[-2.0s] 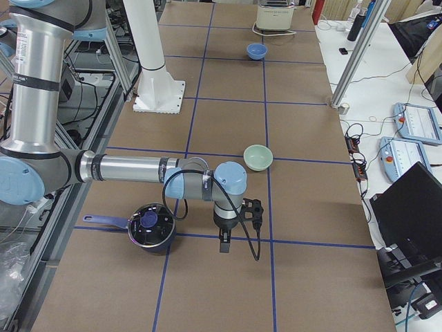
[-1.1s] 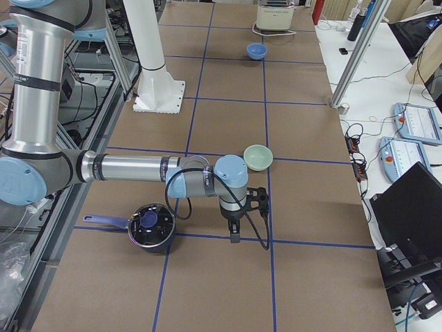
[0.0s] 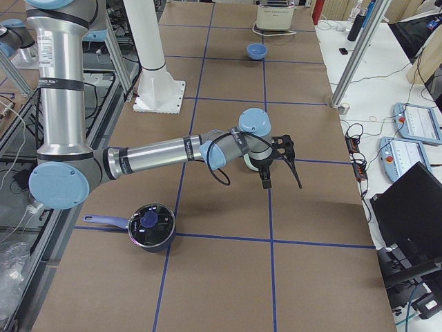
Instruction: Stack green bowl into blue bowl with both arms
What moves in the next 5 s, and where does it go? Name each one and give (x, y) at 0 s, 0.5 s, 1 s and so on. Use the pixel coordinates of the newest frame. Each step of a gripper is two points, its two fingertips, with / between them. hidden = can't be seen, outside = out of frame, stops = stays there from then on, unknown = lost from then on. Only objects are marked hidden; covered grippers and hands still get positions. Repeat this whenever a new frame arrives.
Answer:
blue bowl: (257, 51) (257, 51) (257, 51) (257, 52) (255, 55) (248, 68) (241, 81) (236, 92) stops
robot's left gripper: outside/(257, 5) (259, 26)/(257, 32) (259, 36)/(257, 42) (257, 44)/(256, 46) (258, 46)/(258, 46) (259, 55)/(259, 55) (243, 77)/(243, 77) (237, 85)/(237, 85) (236, 87)/(236, 87) (240, 77)/(238, 83) (254, 42)/(250, 49)

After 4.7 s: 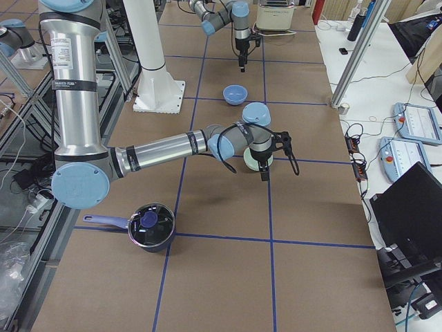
green bowl: (258, 158) (258, 158) (258, 158) (257, 158) (256, 158) (254, 158) (254, 130) (254, 99) (247, 90) (239, 90) (235, 91)
robot's left gripper: (245, 62)/(243, 69) (261, 25)/(257, 32) outside outside outside outside outside outside stops
robot's right gripper: (262, 160)/(265, 179) (261, 158)/(265, 175) (258, 160)/(262, 174) (256, 160)/(260, 173) (254, 163)/(257, 173) (256, 169)/(256, 170) (264, 147)/(264, 148) (255, 106)/(255, 107) (238, 89)/(238, 90) (233, 94)/(232, 94) (233, 98)/(232, 99)

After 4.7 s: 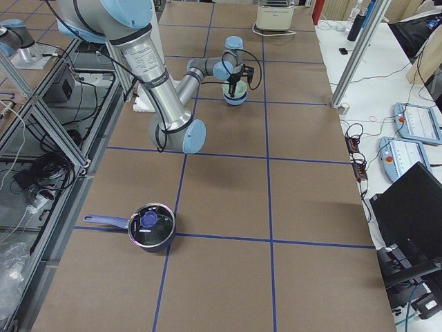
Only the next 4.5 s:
robot's right gripper: (232, 96)/(232, 97) (233, 99)/(232, 100) (233, 98)/(233, 100) (242, 91)/(240, 101) (270, 107)/(271, 121) (277, 152)/(282, 169) (251, 206)/(254, 229) (231, 225)/(230, 249) stops

